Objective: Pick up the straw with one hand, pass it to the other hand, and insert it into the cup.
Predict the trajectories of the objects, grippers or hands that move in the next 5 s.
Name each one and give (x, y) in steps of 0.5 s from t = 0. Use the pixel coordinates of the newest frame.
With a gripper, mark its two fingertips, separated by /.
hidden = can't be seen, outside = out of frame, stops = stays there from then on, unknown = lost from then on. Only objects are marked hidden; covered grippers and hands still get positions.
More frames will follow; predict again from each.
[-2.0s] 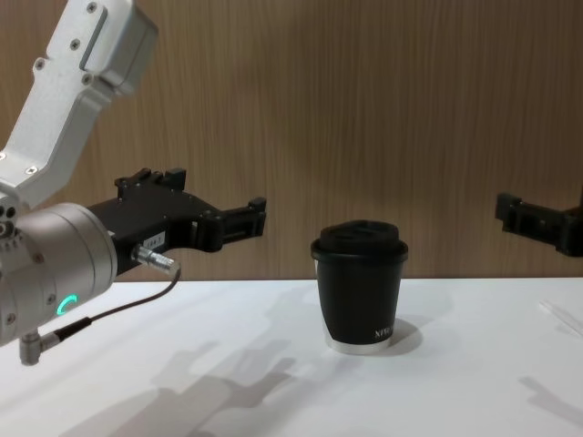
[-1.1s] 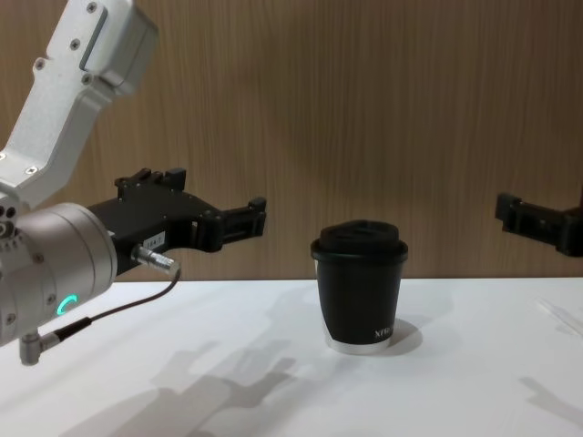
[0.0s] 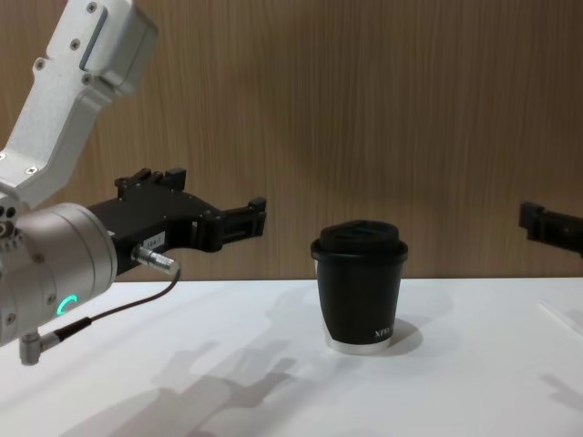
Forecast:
right gripper: (527, 216)/(581, 197) (557, 249)/(581, 230) (571, 278)/(581, 259) (579, 300)/(581, 280) outside outside outside outside outside outside outside

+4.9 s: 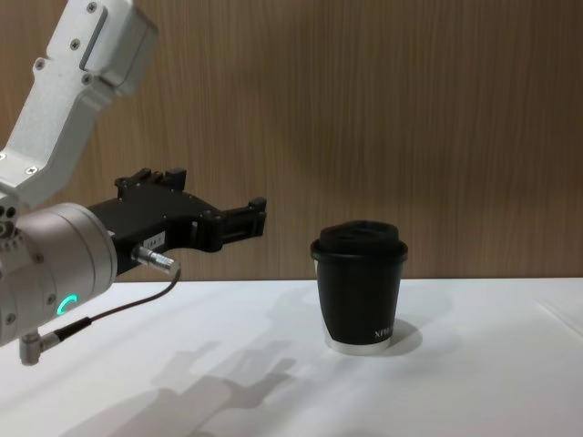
white straw: (567, 321) (567, 321) (564, 328) (564, 321) (566, 303) (569, 259) (572, 181) (564, 132) (556, 82) (542, 67) (527, 61)

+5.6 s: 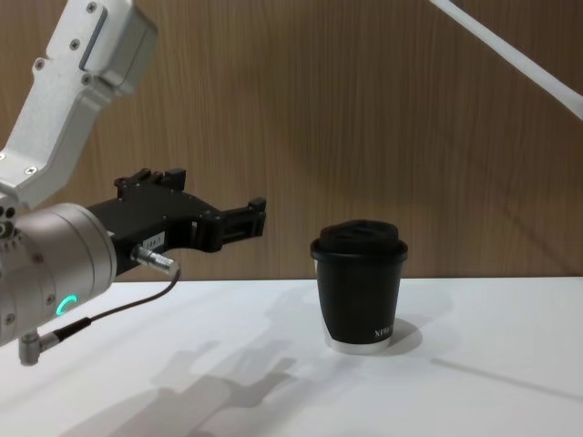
left gripper: (179, 177)/(260, 207) (197, 150)/(275, 170) (214, 124)/(290, 133) (250, 92)/(325, 86) (300, 58)/(374, 32) (343, 40)/(417, 4) (371, 55)/(453, 18) (399, 75)/(490, 36) (432, 79)/(522, 42) (452, 75)/(540, 32) (456, 72)/(538, 14)

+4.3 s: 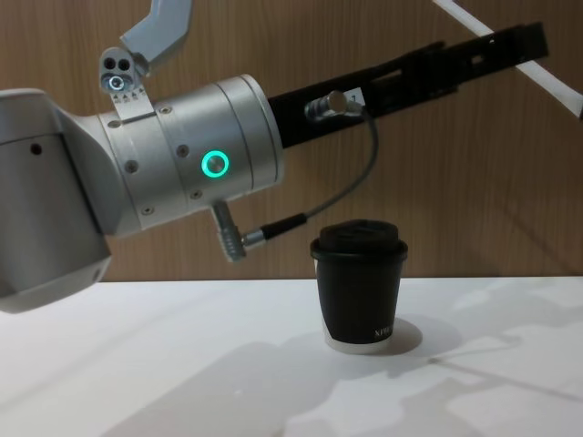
white straw: (510, 53) (510, 53) (510, 53) (510, 53) (510, 53) (510, 53) (511, 53) (514, 54) (514, 55) (513, 55) (495, 53)
left gripper: (449, 78)/(539, 41) (456, 70)/(541, 18) (455, 74)/(534, 8) (456, 75)/(532, 8) (459, 74)/(532, 7) (465, 62)/(536, 2) (478, 49)/(529, 5) (491, 36)/(507, 20) (493, 33)/(502, 23) (492, 33)/(501, 24) (475, 30)/(483, 21)

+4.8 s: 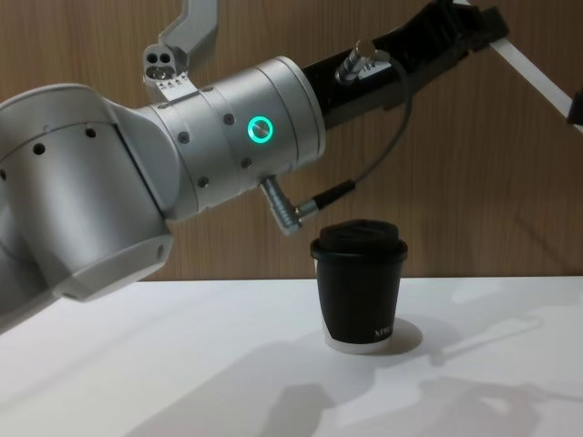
white straw: (513, 56) (468, 50) (424, 44) (385, 52) (350, 68) (325, 84) (319, 92) (315, 102) (317, 112) (320, 114) (321, 115)
left gripper: (492, 33)/(500, 24) (450, 25)/(458, 17) (408, 18)/(415, 10) (373, 25)/(381, 20) (344, 42)/(351, 41) (323, 60)/(330, 62) (318, 70)/(324, 72) (313, 84)/(321, 86) (315, 95)/(323, 98) (318, 97)/(326, 99) (319, 98)/(327, 101)
right gripper: (575, 109)/(581, 107) (573, 113)/(581, 114) (570, 118)/(581, 120) stops

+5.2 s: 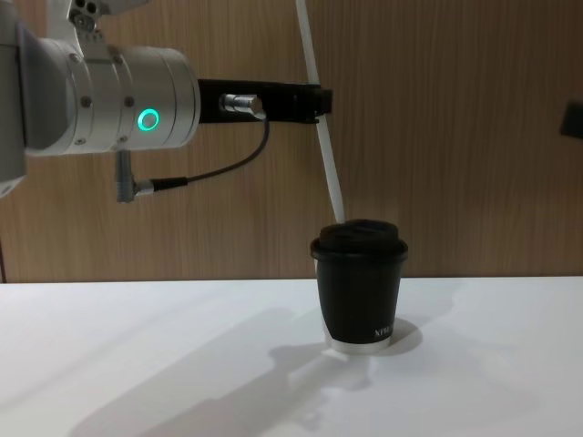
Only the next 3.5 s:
white straw: (322, 117) (326, 122) (330, 127) (330, 129) (329, 140) (332, 189) (335, 218) (335, 218)
left gripper: (320, 99)/(327, 102) (325, 105)/(332, 108) (329, 111)/(336, 113) (329, 113)/(337, 117) (326, 121)/(339, 126) (314, 127)/(353, 135) (301, 128)/(367, 139) (291, 128)/(375, 142)

